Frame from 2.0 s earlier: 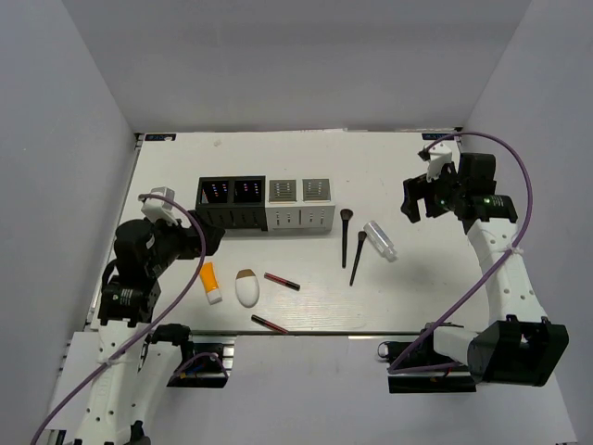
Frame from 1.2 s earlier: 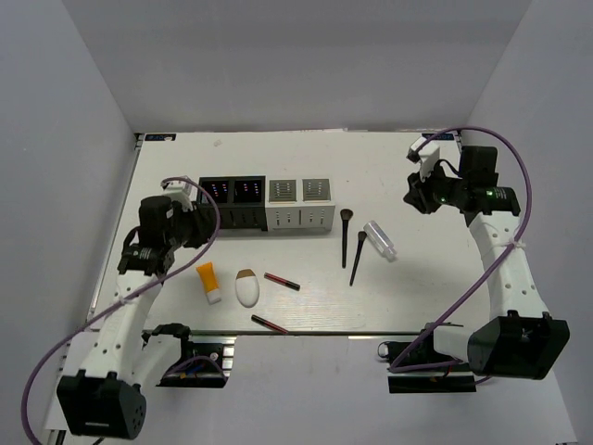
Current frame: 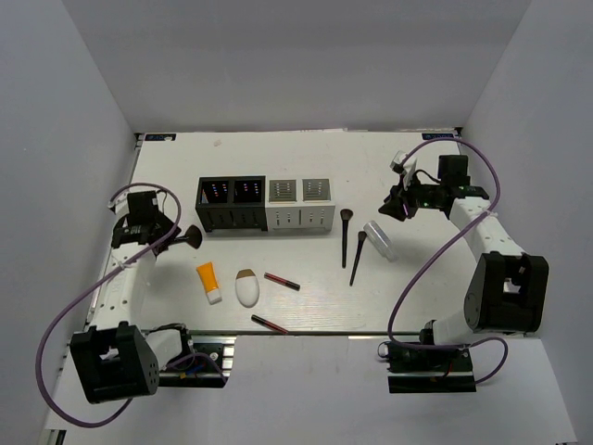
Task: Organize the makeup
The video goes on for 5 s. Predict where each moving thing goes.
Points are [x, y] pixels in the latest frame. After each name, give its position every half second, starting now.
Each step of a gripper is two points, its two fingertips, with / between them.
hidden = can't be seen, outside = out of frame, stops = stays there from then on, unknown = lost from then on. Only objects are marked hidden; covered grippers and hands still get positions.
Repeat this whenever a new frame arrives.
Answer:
red-brown lip gloss with black cap: [151, 251] [151, 251] [151, 251] [151, 251] [151, 252] [151, 257] [152, 247] [161, 192] [210, 167] [215, 176] hidden
robot's left gripper: [158, 246]/[171, 234] [149, 239]/[151, 231] [150, 255]/[151, 243] [150, 259]/[150, 249] [152, 260]/[152, 250] [153, 259]/[153, 256] [150, 255]/[150, 253] [169, 192]/[170, 191] [213, 170]/[216, 170] [215, 180]/[217, 179] [208, 186]/[220, 185]

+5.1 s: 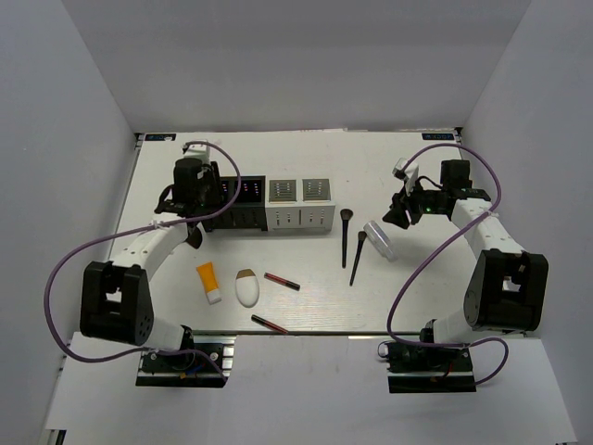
red lip gloss with black cap: [282, 281] [282, 281] [282, 281] [282, 281] [282, 279] [278, 255] [267, 227] [222, 198] [206, 184] [210, 187] [216, 194]
robot's left gripper: [208, 186]/[220, 185] [201, 164]/[201, 164] [183, 230]/[199, 222] [185, 259]/[201, 249] [187, 266]/[202, 256] [199, 271]/[211, 262] [204, 269]/[216, 260] [203, 269]/[214, 260] [201, 273]/[212, 263] [208, 272]/[219, 261] [213, 267]/[216, 264]
robot's right gripper: [383, 218]/[390, 207] [365, 229]/[366, 219] [305, 276]/[304, 258] [277, 284]/[279, 266] [272, 281]/[274, 270] [281, 277]/[281, 276] [253, 223]/[253, 221] [200, 181]/[201, 179] [198, 173]/[199, 172] [199, 177]/[203, 167] [224, 184]/[224, 184]

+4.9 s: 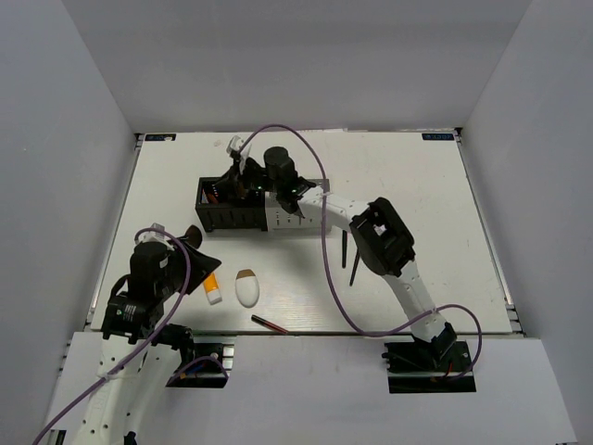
dark red lip gloss with black cap: [270, 324] [270, 324] [270, 324] [270, 324] [270, 324] [273, 311] [271, 291] [249, 225] [220, 186] [214, 188] [217, 197]
robot's left gripper: [210, 270]/[219, 261] [206, 268]/[216, 260] [178, 257]/[192, 246] [166, 270]/[181, 258] [164, 276]/[180, 264] [162, 277]/[178, 265] [162, 272]/[175, 262] [161, 254]/[172, 247] [167, 251]/[178, 243] [171, 253]/[181, 244] [175, 252]/[188, 241]
robot's right gripper: [215, 184]/[216, 181] [261, 242]/[261, 233] [270, 307]/[270, 291] [264, 331]/[264, 315] [258, 327]/[259, 313] [257, 319]/[257, 315] [269, 326]/[269, 323] [237, 218]/[237, 215] [193, 171]/[194, 167] [196, 174]/[196, 171] [199, 183]/[202, 170]

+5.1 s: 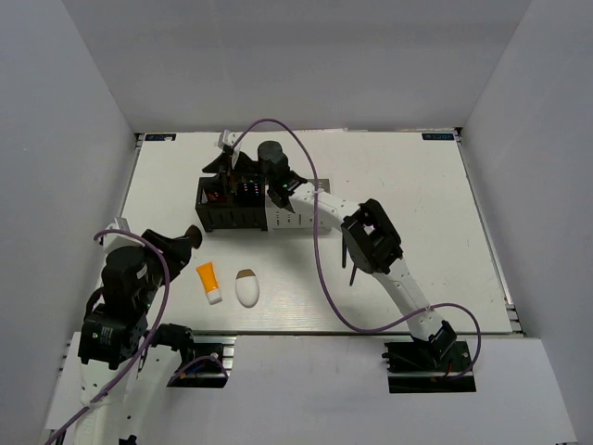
orange tube with white cap: [209, 282] [209, 282] [209, 282] [209, 282] [209, 282] [209, 282] [209, 282] [209, 282] [211, 269] [218, 207] [233, 179]
robot's left gripper: [176, 252]/[188, 241] [181, 248]/[193, 237] [187, 245]/[200, 234] [194, 250]/[208, 240] [197, 261]/[213, 251] [198, 271]/[214, 263] [199, 279]/[214, 271] [200, 284]/[214, 277] [205, 269]/[209, 266] [219, 195]/[223, 194] [232, 169]/[236, 168]
robot's right gripper: [199, 183]/[203, 170] [224, 205]/[226, 181] [247, 201]/[248, 171] [283, 201]/[288, 170] [316, 214]/[324, 186] [328, 210]/[340, 182] [334, 211]/[349, 185] [336, 209]/[352, 184] [337, 208]/[353, 184] [335, 210]/[350, 185] [335, 214]/[350, 190]

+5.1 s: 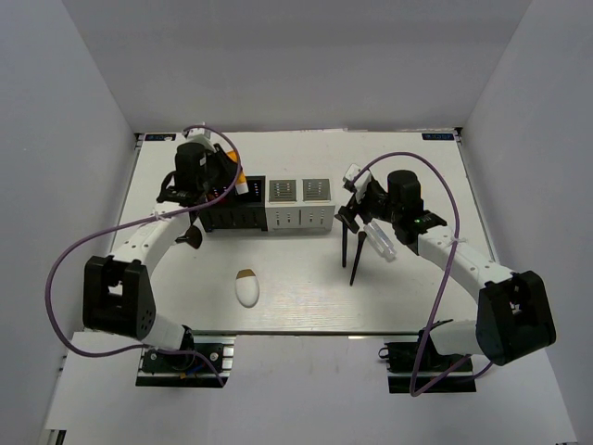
orange tube with white cap: [236, 172] [246, 177] [251, 193] stops
robot's left gripper: [236, 168]/[240, 167] [243, 170]/[251, 167] [242, 169]/[253, 166] [219, 175]/[239, 170] [226, 254]/[247, 247] [230, 282]/[255, 277] [234, 285]/[259, 281] [237, 285]/[262, 281] [238, 287]/[263, 284] stops
robot's right gripper: [335, 214]/[350, 190] [336, 214]/[351, 190] [337, 213]/[352, 189] [338, 214]/[354, 190] [340, 218]/[355, 194] [341, 220]/[357, 197] stops

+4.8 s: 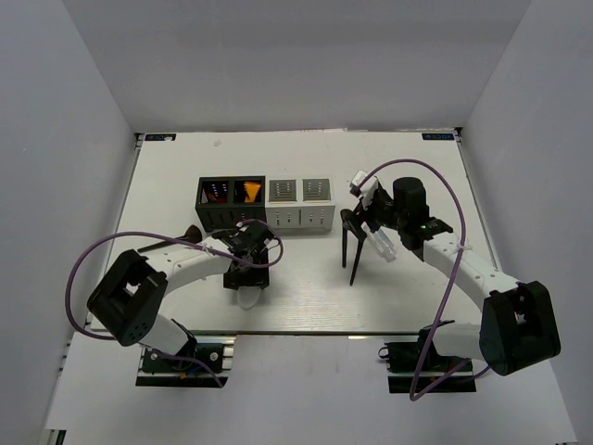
white oval bottle with brown cap: [248, 289] [258, 254] [272, 201] [252, 174] [245, 183] [247, 190] [249, 196] stops
robot's left gripper: [240, 287]/[262, 287] [250, 282]/[271, 281] [270, 200]/[291, 199] [236, 161]/[258, 158] [233, 175]/[254, 173] [235, 178]/[255, 176] [232, 175]/[257, 171] [228, 160]/[243, 157] [217, 212]/[235, 207] [224, 213]/[243, 208] [238, 210]/[256, 205]
robot's right gripper: [343, 223]/[359, 200] [343, 223]/[359, 200] [343, 223]/[359, 200] [345, 220]/[361, 197] [345, 220]/[362, 197] [346, 220]/[363, 197] [346, 220]/[363, 197] [352, 217]/[369, 200] [358, 223]/[379, 207] [347, 206]/[365, 187] [341, 217]/[356, 194]

